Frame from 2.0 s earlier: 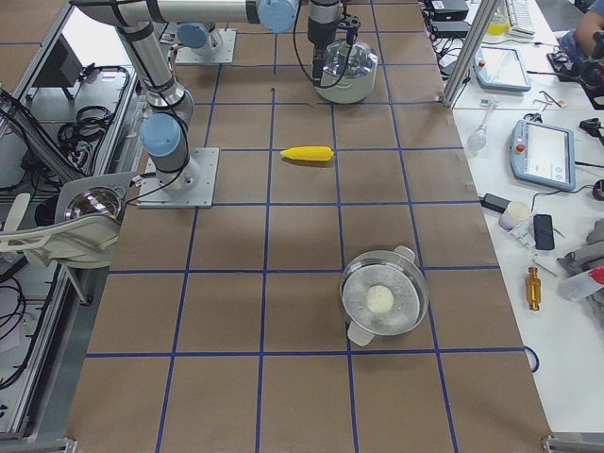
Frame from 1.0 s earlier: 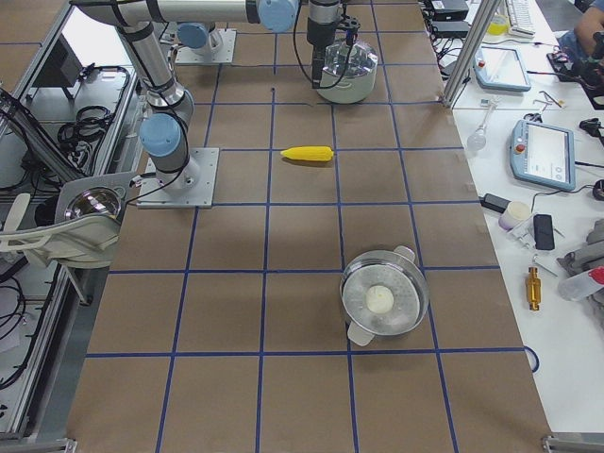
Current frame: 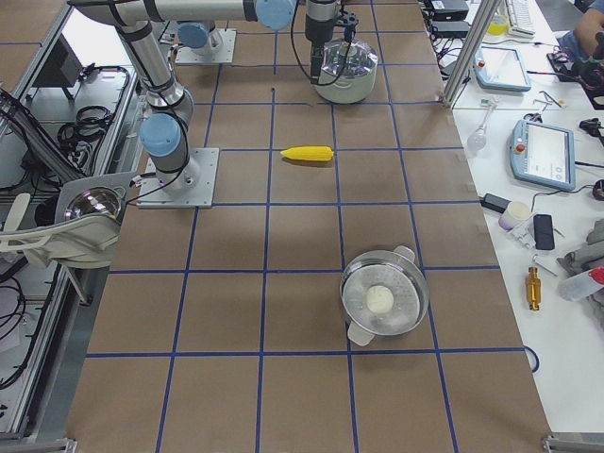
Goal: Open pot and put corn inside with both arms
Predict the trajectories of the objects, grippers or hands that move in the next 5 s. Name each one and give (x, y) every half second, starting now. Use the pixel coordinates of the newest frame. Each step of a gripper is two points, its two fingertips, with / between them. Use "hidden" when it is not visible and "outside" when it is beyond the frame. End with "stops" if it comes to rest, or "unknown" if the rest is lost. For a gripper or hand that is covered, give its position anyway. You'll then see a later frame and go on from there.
robot's left gripper: outside outside outside outside outside outside outside outside outside (350, 2)/(350, 15) (353, 31)/(354, 44)
robot's right gripper: (317, 65)/(315, 83) (316, 65)/(314, 84) (316, 65)/(314, 84) (316, 68)/(313, 86) (316, 70)/(314, 87) (316, 68)/(314, 86) (316, 64)/(314, 83) (316, 65)/(313, 84) (317, 71)/(315, 89) (326, 95)/(324, 113) (320, 125)/(317, 142)

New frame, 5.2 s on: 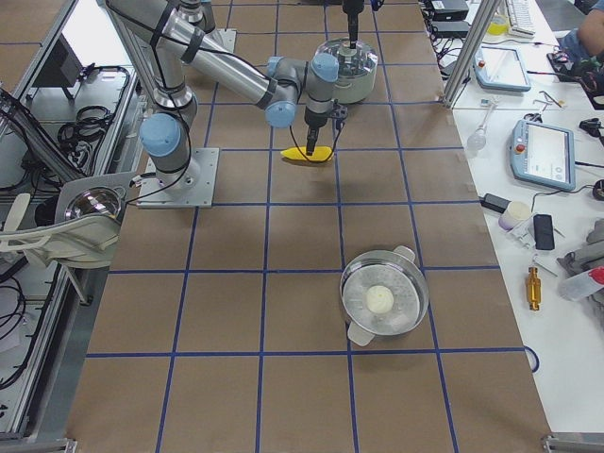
yellow corn cob: (309, 154) (309, 154) (311, 152) (321, 147) (331, 141) (341, 122) (352, 85) (350, 80) (348, 75) stops
glass pot lid: (346, 57) (346, 57) (347, 55) (348, 47) (350, 39) (351, 28) (350, 13) (345, 15) (340, 17) (336, 20) (334, 23)
robot's left gripper: (352, 36)/(353, 49) (349, 40)/(349, 53) (349, 42)/(349, 53) (349, 45)/(349, 54) (350, 41)/(350, 48) (353, 15)/(353, 22) outside outside/(343, 2) (338, 8)/(338, 14) (336, 13)/(335, 19) (334, 17)/(334, 22)
robot's right gripper: (313, 138)/(309, 155) (309, 144)/(304, 162) (310, 145)/(307, 163) (312, 153)/(311, 162) (324, 150)/(323, 158) (347, 127)/(346, 135) (358, 77)/(357, 83) (361, 43)/(362, 49) (355, 46)/(357, 52) (352, 45)/(355, 57) (357, 37)/(360, 50)

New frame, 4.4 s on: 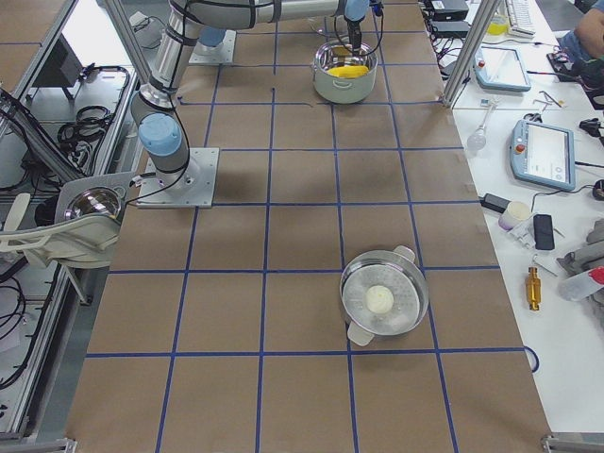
robot's left gripper: (336, 11)/(335, 17) (335, 16)/(334, 21) (333, 17)/(333, 23) (332, 17)/(332, 23) (332, 18)/(332, 23) (332, 16)/(332, 24) (336, 6)/(335, 17) outside outside outside outside
robot's right gripper: (352, 47)/(355, 57) (355, 38)/(359, 51) (358, 42)/(359, 56) (341, 56)/(342, 72) (323, 68)/(325, 85) (320, 70)/(321, 87) (318, 68)/(319, 86) (317, 64)/(318, 82) stops

